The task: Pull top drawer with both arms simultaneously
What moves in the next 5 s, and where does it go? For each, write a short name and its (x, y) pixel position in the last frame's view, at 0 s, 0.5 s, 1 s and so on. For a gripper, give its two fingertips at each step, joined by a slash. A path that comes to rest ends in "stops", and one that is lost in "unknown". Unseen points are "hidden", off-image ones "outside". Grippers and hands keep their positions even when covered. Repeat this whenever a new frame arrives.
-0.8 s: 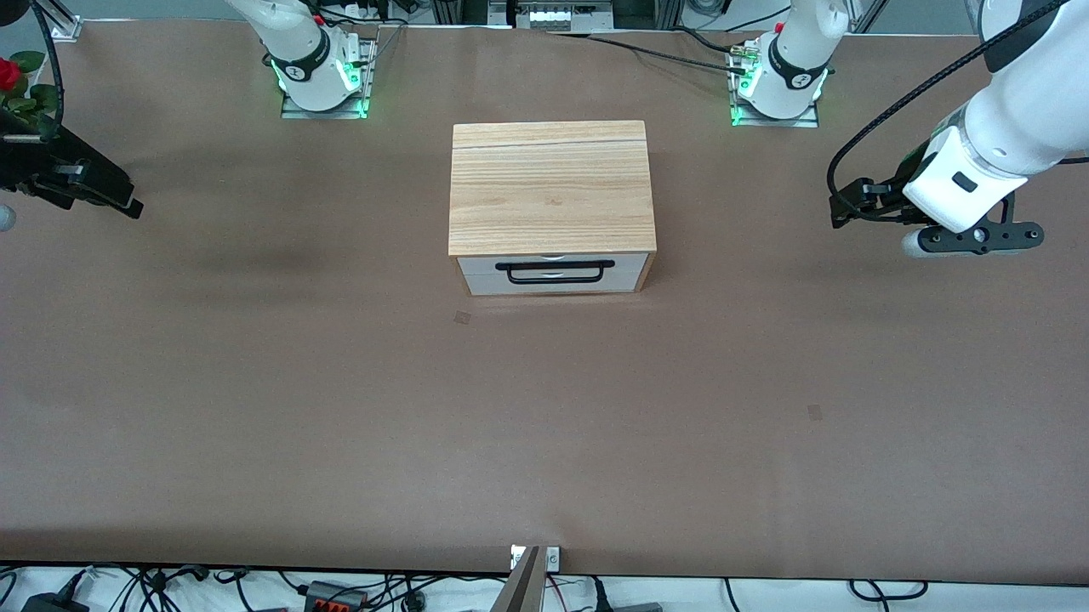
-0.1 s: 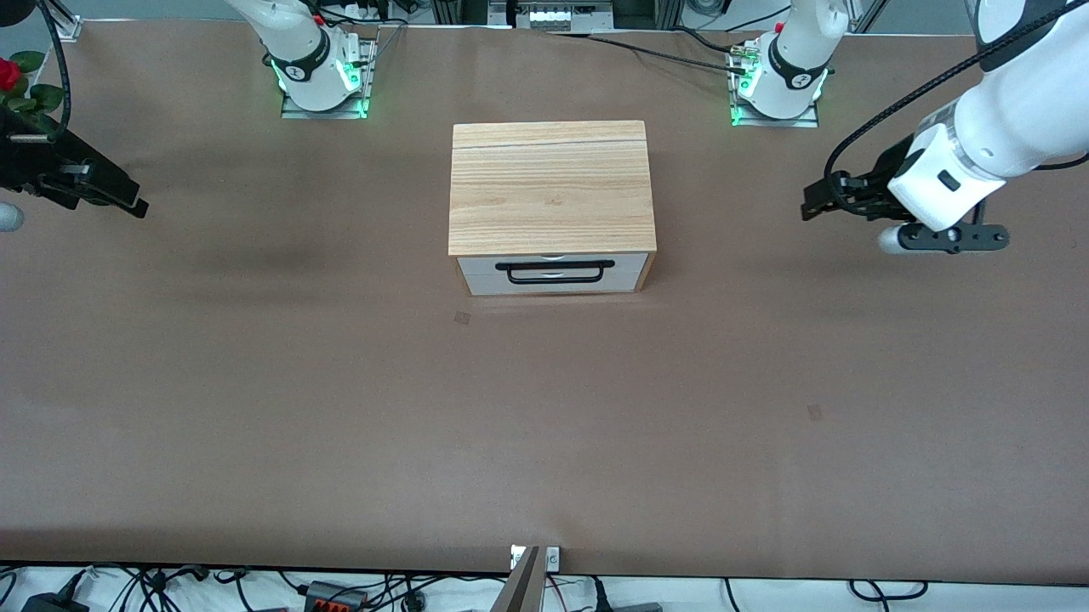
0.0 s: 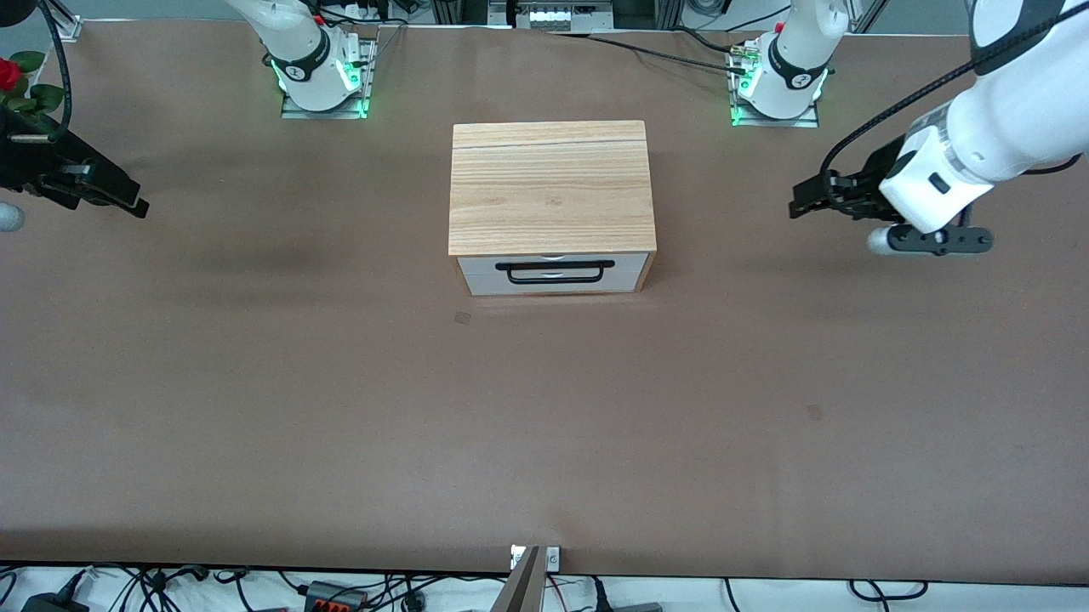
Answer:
white-fronted wooden drawer with black handle: (551, 206) (551, 206) (551, 206) (551, 206) (551, 206) (551, 206) (551, 206) (551, 207) (550, 211) (549, 226) (548, 244)
robot's left gripper: (790, 212)/(847, 214) (706, 257)/(746, 263) (647, 274)/(678, 291) (621, 286)/(637, 305) (595, 276)/(607, 292) (583, 265)/(592, 276) (582, 270)/(588, 276) (584, 274)/(587, 278) (583, 278)/(586, 282) (583, 299)/(586, 302) (586, 316)/(589, 319)
robot's right gripper: (80, 204)/(142, 212) (146, 218)/(202, 223) (287, 253)/(321, 251) (423, 301)/(443, 293) (498, 298)/(515, 283) (513, 293)/(522, 273) (522, 286)/(528, 273) (526, 279)/(528, 275) (525, 283)/(527, 279) (525, 304)/(526, 300) (521, 320)/(522, 316)

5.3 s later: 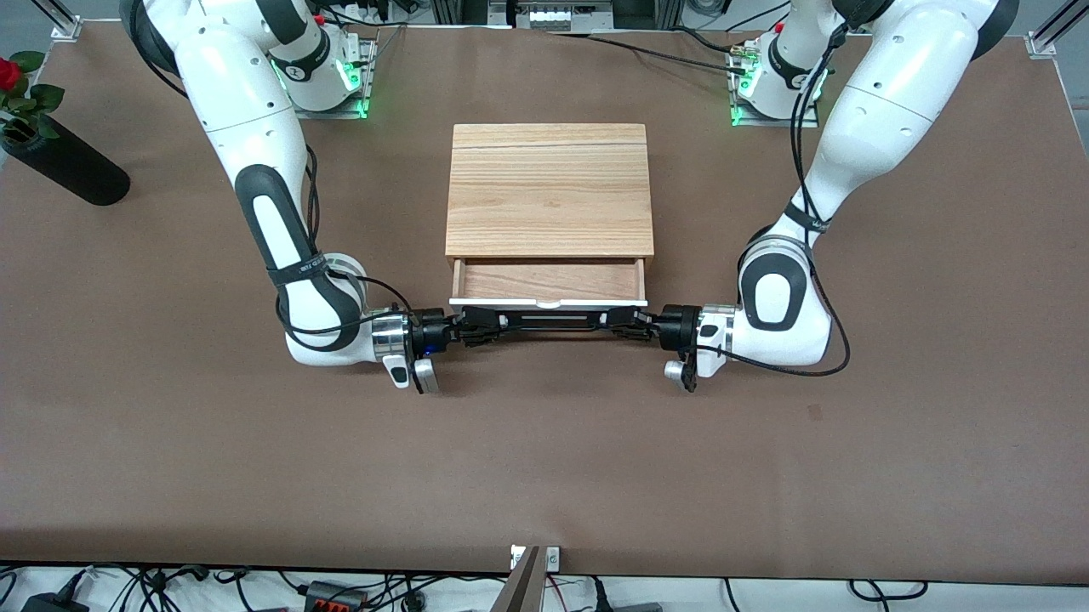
robot's left gripper: (586, 320)/(589, 323) (587, 326)/(590, 329) (597, 328)/(602, 334) (605, 336)/(617, 352) (626, 344)/(648, 362) (664, 331)/(693, 354) (703, 307)/(742, 331) (740, 297)/(786, 324) (779, 272)/(834, 293) (810, 271)/(874, 276) (827, 237)/(893, 236)
robot's right gripper: (520, 325)/(521, 321) (519, 331)/(520, 327) (482, 360)/(486, 347) (476, 362)/(483, 344) (422, 360)/(446, 340) (299, 340)/(345, 316) (151, 282)/(214, 266) (91, 230)/(158, 221) (92, 212)/(156, 212) (76, 201)/(144, 204) (81, 202)/(147, 206)

